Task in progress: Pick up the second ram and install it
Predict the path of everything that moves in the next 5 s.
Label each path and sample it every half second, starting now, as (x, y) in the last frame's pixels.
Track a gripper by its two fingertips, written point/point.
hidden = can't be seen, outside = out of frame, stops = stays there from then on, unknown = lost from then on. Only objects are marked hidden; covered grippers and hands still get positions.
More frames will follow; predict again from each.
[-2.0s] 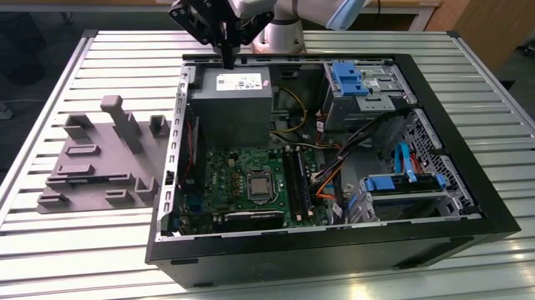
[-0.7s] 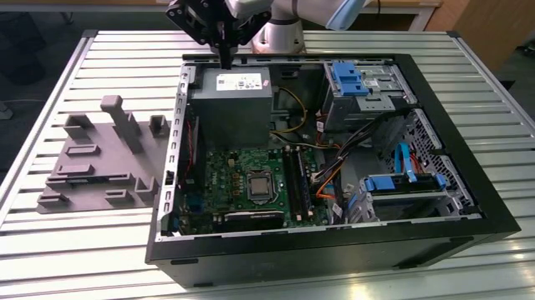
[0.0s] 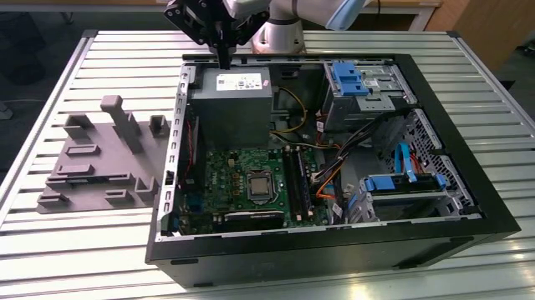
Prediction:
gripper: (228, 73)/(227, 73) (227, 73)/(226, 73) (226, 73)/(225, 73) (225, 73)/(224, 73) (223, 73)/(223, 73) (222, 73)/(222, 73) (221, 73)/(221, 73) (220, 73)/(219, 73) stops

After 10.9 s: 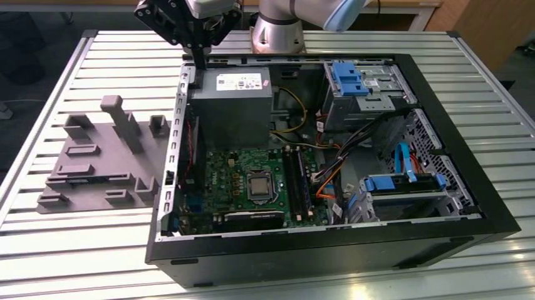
gripper: (205, 73)/(205, 73) (203, 73)/(202, 73) (200, 73)/(199, 73) (197, 73)/(197, 73) (195, 73)/(194, 73) (192, 73)/(192, 73) (190, 73)/(190, 73) (188, 74)/(188, 74) (186, 74)/(185, 74) stops

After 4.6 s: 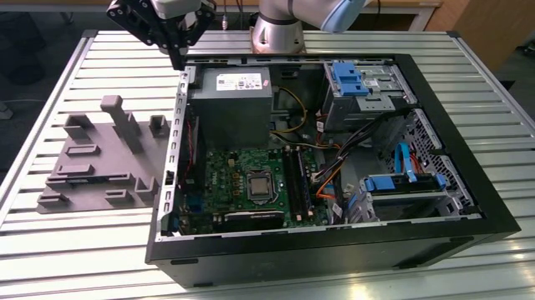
gripper: (184, 74)/(183, 74) (183, 74)/(182, 74) (182, 74)/(181, 74) (180, 74)/(179, 74) (178, 74)/(178, 74) (176, 74)/(175, 74) (174, 74)/(173, 74) (171, 74)/(171, 74) (169, 74)/(169, 74) (167, 74)/(166, 74) (165, 74)/(164, 74)

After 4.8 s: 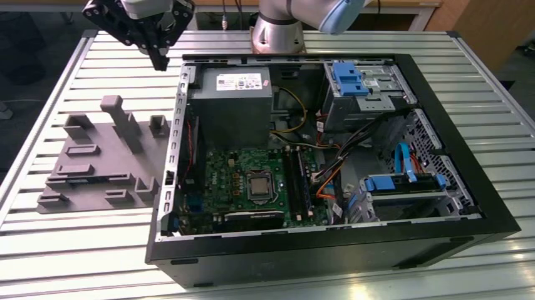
gripper: (166, 74)/(165, 74) (164, 74)/(163, 74) (163, 74)/(163, 74) (162, 74)/(162, 74) (160, 74)/(159, 74) (157, 74)/(157, 74) (156, 74)/(155, 74) (154, 74)/(154, 74) (152, 74)/(152, 74) (150, 74)/(150, 74) (148, 74)/(148, 74)

